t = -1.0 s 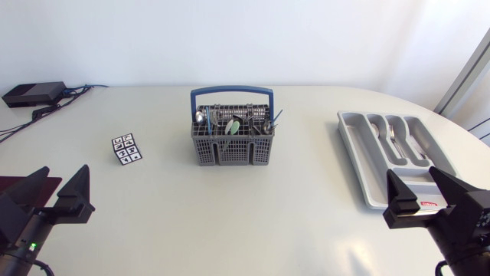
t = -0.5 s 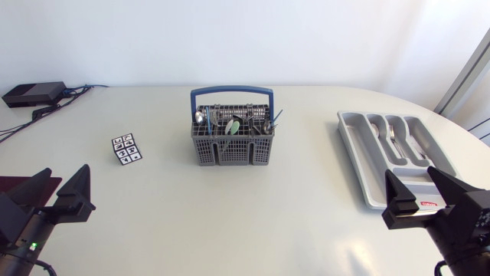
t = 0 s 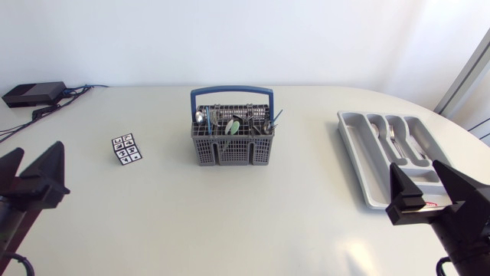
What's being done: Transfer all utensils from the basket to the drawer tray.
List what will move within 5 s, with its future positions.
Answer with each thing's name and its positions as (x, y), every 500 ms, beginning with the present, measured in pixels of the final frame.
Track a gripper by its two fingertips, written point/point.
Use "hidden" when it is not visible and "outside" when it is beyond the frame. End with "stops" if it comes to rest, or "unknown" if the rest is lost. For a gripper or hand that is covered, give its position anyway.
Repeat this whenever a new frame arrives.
thin blue stick: (211, 133) (211, 133) (211, 133) (211, 133) (211, 133) (210, 133) (209, 133) (200, 102) (205, 81) (241, 113) (258, 121)
robot's left gripper: (21, 148)/(65, 142) (57, 128)/(95, 121) (140, 128)/(170, 138) (183, 112)/(202, 119) (191, 108)/(205, 113) (205, 108)/(218, 113) (212, 107)/(214, 108) (203, 62)/(203, 62) (194, 9)/(194, 9) (249, 64)/(249, 64) (266, 69)/(266, 69)
robot's right gripper: (388, 165)/(434, 163) (362, 137)/(404, 134) (329, 146)/(365, 140) (300, 165)/(330, 153) (288, 163)/(316, 149) (284, 166)/(311, 152) (282, 168)/(309, 153) (279, 172)/(306, 154) (284, 157)/(313, 136) (258, 141)/(285, 117) (253, 140)/(265, 129)

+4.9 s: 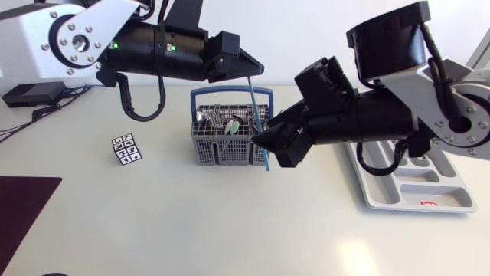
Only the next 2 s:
thin blue stick: (258, 121) (259, 120) (277, 140) (343, 149) (382, 155)
robot's left gripper: (265, 68)/(265, 68) (266, 68)/(268, 68) outside (267, 72)/(287, 83) (275, 91)/(292, 107)
robot's right gripper: (251, 142)/(268, 126) (257, 136)/(258, 135) (277, 155)/(278, 155) (368, 153)/(368, 153) (374, 170)/(380, 171)

